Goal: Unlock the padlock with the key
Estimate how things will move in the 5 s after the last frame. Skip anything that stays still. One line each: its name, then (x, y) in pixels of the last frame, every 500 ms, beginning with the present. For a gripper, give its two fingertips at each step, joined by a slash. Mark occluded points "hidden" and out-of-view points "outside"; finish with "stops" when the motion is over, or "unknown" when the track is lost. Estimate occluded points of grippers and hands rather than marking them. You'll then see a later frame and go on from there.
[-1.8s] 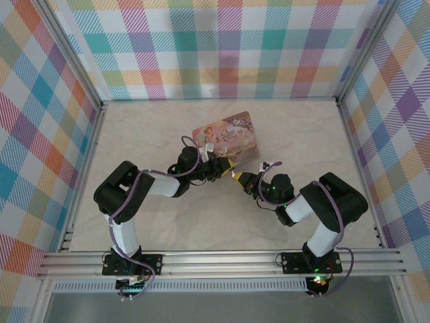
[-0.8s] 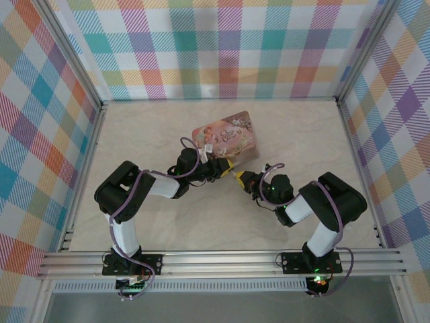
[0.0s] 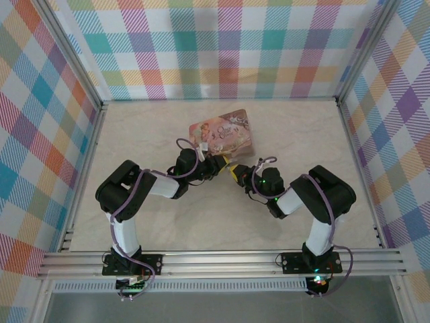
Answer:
pink illustrated tin box: (222, 137) (224, 139) (232, 153) (233, 157) stops
small blue padlock: (228, 166) (228, 168) (230, 180) hidden hidden hidden hidden hidden hidden hidden hidden
small silver keys on a ring: (230, 169) (230, 171) (234, 182) hidden hidden hidden hidden hidden hidden hidden hidden
robot's left gripper: (229, 164)/(230, 162) (230, 166)/(231, 166) (231, 178)/(232, 177) (227, 176)/(228, 175) stops
robot's right gripper: (230, 167)/(230, 168) (231, 170)/(231, 172) (237, 179)/(239, 184) (248, 185)/(254, 190) (239, 187)/(247, 187) (231, 191)/(241, 187) (227, 186)/(237, 181) (224, 183)/(234, 179) (226, 182)/(231, 179) (228, 182)/(229, 181) (228, 185)/(236, 181)

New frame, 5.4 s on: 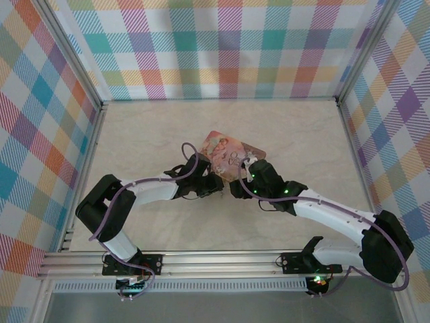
robot's left gripper: (220, 188)/(223, 186) (210, 186)/(219, 185) (193, 158)/(206, 155) (196, 151)/(207, 147) (192, 160)/(203, 155) (188, 166)/(199, 160) stops
robot's right gripper: (232, 185)/(244, 181) (241, 181)/(254, 181) (248, 175)/(265, 178) (248, 170)/(264, 175) (239, 155)/(254, 160) (248, 157)/(262, 158) (232, 193)/(242, 190) (223, 198)/(233, 194) (223, 194)/(230, 191) (224, 191)/(225, 191) (226, 192)/(226, 192)

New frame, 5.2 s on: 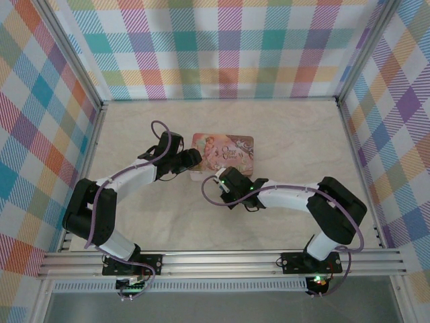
robot's left gripper: (188, 164)/(199, 159) (189, 165)/(199, 160) (189, 165)/(200, 159) (189, 163)/(199, 158) (189, 163)/(199, 158) (192, 164)/(202, 158) (188, 161)/(199, 155) (182, 164)/(193, 158) (181, 170)/(192, 164) (181, 173)/(192, 166) (181, 174)/(192, 167)
robot's right gripper: (227, 193)/(227, 192) (227, 189)/(228, 189) (226, 188)/(226, 187) (224, 188)/(224, 188) (224, 186)/(224, 185) (212, 177)/(213, 177) (216, 176)/(216, 175) (237, 167)/(237, 167) (280, 164)/(281, 164) (284, 174)/(284, 174) (278, 171)/(290, 173)

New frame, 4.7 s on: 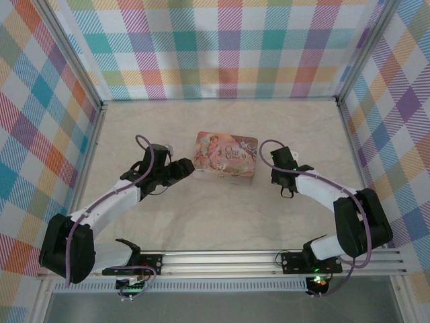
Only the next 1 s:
robot's left gripper: (181, 174)/(192, 167) (175, 175)/(192, 165) (148, 153)/(172, 148)
robot's right gripper: (281, 175)/(285, 175) (274, 165)/(298, 171) (287, 156)/(312, 162)

